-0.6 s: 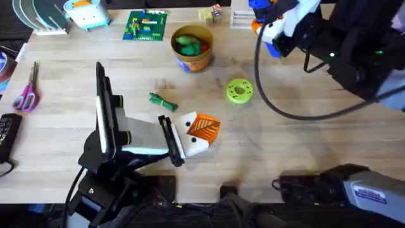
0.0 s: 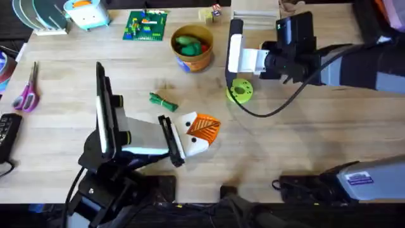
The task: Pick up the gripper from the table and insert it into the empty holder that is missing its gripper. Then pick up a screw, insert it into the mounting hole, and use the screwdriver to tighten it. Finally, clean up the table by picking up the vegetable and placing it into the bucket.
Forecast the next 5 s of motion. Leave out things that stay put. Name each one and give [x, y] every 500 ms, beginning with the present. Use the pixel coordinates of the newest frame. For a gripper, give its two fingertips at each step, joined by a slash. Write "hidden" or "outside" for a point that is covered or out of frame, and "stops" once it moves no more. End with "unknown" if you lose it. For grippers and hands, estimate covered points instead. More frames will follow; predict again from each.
green toy vegetable bundle: [163, 102] [163, 102] [163, 102] [163, 102] [163, 102] [163, 102] [163, 102] [161, 103] [171, 83] [184, 58] [196, 32]
left gripper: [220, 121]/[221, 124] [215, 114]/[223, 126] [210, 106]/[224, 129] [198, 99]/[220, 125] [159, 92]/[188, 95] [120, 85]/[157, 65] [147, 112]/[174, 92] [158, 108]/[169, 100] [170, 85]/[177, 80] [183, 58]/[190, 52] [196, 30]/[203, 25]
right gripper: [265, 70]/[265, 53] [257, 53]/[258, 42] [250, 37]/[251, 31] [243, 24]/[245, 22] [242, 25]/[244, 23] stops

